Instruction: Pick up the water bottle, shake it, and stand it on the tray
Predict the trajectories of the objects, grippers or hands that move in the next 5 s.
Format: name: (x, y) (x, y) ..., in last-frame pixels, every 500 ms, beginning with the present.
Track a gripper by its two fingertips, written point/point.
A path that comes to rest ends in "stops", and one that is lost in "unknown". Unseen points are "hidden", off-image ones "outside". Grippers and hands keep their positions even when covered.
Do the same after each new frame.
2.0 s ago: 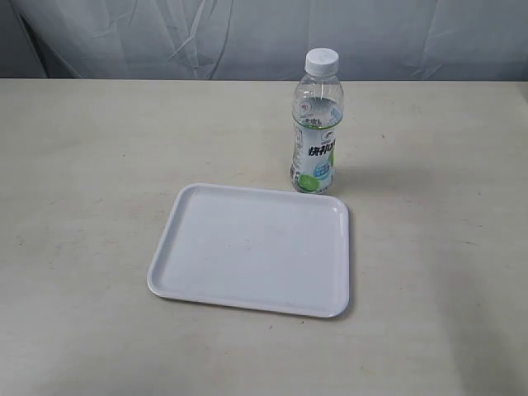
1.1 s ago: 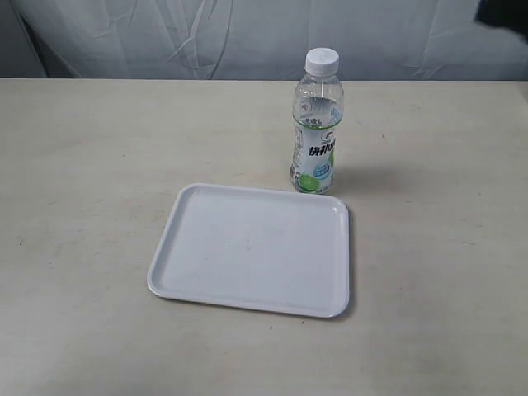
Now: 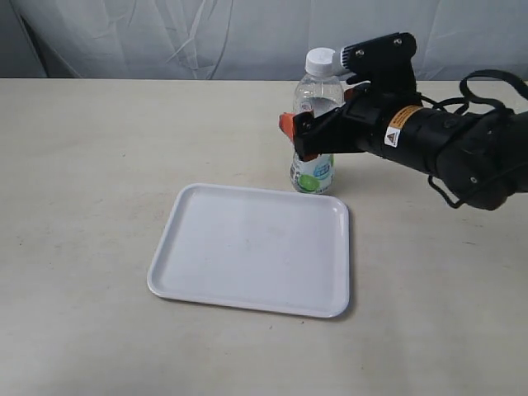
clear water bottle with white cap: (316, 125) (315, 125) (315, 125) (299, 120) (272, 112) (245, 104) (245, 58) (249, 39) (252, 137) (176, 120) (192, 118)
robot's right gripper: (286, 123)/(349, 97) (288, 129)/(350, 107) (281, 121)/(341, 101) (301, 111)/(345, 103) (308, 15)/(366, 5) (204, 93)/(260, 58) (226, 168)/(275, 138) outside (214, 131)/(266, 100) (142, 87)/(209, 55) (246, 111)/(298, 83)

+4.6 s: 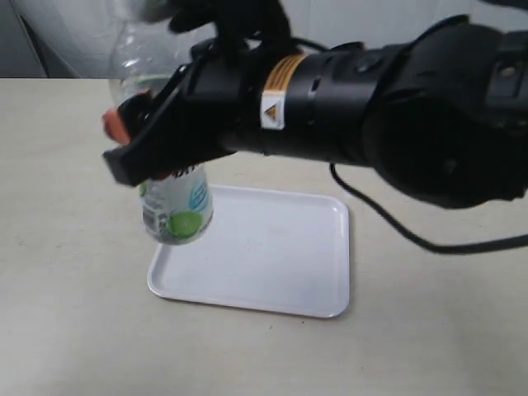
clear water bottle with white cap: (161, 117) (200, 119) (239, 120) (274, 119) (258, 122) (261, 135) (259, 145) (261, 163) (262, 177) (257, 183) (254, 186)
robot's right gripper: (109, 125)/(176, 84) (242, 100)/(295, 76) (166, 125)/(221, 91) (168, 110)/(225, 83) (216, 127)/(266, 100) (231, 134)/(281, 112) (227, 134)/(276, 112) (230, 157)/(277, 136) (235, 175)/(281, 154) (225, 190)/(273, 158) (221, 194)/(281, 155)

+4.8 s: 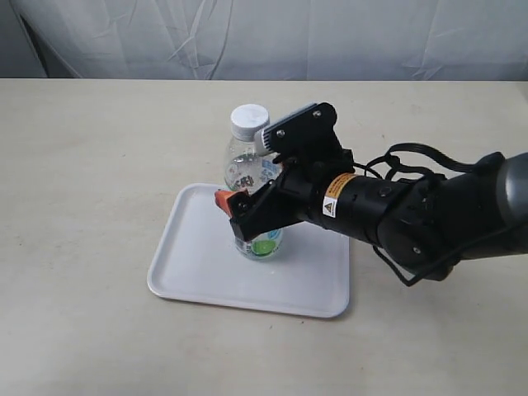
robot's right gripper: (222, 198)/(282, 160) (213, 159)/(279, 120) (243, 74)/(292, 51) (398, 34)/(398, 34) (492, 120)/(492, 120) outside outside outside outside outside outside

